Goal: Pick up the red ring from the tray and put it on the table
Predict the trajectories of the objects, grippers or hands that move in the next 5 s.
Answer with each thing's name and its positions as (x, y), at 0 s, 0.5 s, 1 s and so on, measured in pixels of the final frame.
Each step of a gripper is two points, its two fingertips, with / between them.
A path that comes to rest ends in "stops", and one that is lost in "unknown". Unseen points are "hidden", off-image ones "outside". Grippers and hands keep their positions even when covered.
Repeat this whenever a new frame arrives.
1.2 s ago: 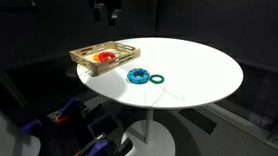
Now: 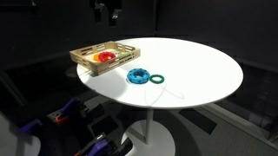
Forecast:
red ring: (107, 57) (107, 57) (107, 57) (107, 57) (107, 57) (107, 57) (107, 57) (107, 57) (107, 53) (108, 49) (110, 45)
black robot gripper: (98, 22)/(113, 26) (102, 23)/(116, 25) (101, 26)/(116, 28) (97, 34)/(112, 36) (98, 36)/(113, 39) (98, 39)/(113, 42) (99, 43)/(113, 47) (98, 49)/(110, 53) (100, 47)/(109, 51) (102, 45)/(108, 47) (106, 42)/(109, 43)

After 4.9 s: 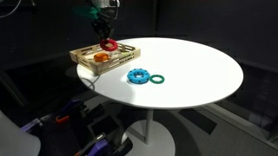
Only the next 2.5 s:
red ring: (109, 45) (121, 42) (137, 49) (142, 57) (141, 61) (139, 65)
black robot gripper: (104, 43)/(107, 44) (117, 39)/(120, 40) (131, 46)/(134, 47) (135, 54)/(139, 55) (126, 49)/(133, 51) (117, 44)/(127, 48)

